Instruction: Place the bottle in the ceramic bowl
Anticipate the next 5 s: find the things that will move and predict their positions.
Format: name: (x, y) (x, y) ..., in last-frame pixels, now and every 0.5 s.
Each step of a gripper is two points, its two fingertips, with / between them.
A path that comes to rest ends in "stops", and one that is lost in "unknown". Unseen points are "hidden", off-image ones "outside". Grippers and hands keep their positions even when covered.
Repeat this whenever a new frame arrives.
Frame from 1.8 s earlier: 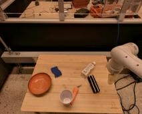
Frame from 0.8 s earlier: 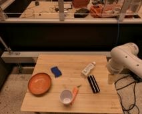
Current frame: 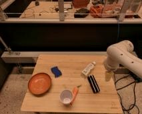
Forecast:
robot's right gripper: (106, 79)/(102, 63) (106, 78)/(101, 63) (104, 76)/(99, 61) (103, 74)/(97, 60) (103, 73)/(96, 59) (102, 72)/(95, 59) (101, 72)/(93, 59) (100, 72)/(92, 60) (99, 73)/(90, 61) (98, 74)/(89, 63) (97, 75)/(88, 65)

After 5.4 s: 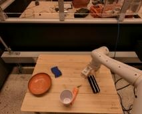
clear plastic bottle with white label: (88, 70) (88, 70) (88, 70) (88, 70) (88, 70) (89, 69) (89, 69) (90, 67) stops
robot's right gripper: (96, 75)/(86, 65) (95, 76)/(86, 66) (95, 76)/(86, 67) (93, 75)/(86, 68) (92, 74)/(86, 68) (92, 74)/(86, 68) (92, 74)/(86, 68) (90, 71)/(87, 69) (93, 73)/(86, 66) (93, 72)/(85, 64) (91, 70)/(85, 63)

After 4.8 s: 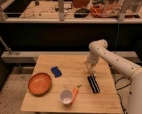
clear plastic bottle with white label: (91, 68) (91, 68) (91, 68) (91, 68) (91, 68) (92, 67) (93, 66) (97, 64) stops
robot's right gripper: (91, 70)/(85, 64) (93, 73)/(83, 63) (93, 72)/(83, 63) (93, 72)/(83, 63) (94, 73)/(85, 63) (94, 72)/(86, 65) (92, 71)/(88, 66) (90, 68)/(89, 67) (90, 69)/(87, 65) (88, 67)/(86, 64) (90, 66)/(87, 64)

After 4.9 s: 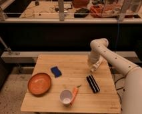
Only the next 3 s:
robot's right gripper: (90, 66)/(87, 64) (90, 66)/(87, 63) (89, 65)/(87, 63) (89, 64)/(88, 62) (90, 64)/(88, 62) (89, 63)/(88, 62) (91, 63)/(89, 61)

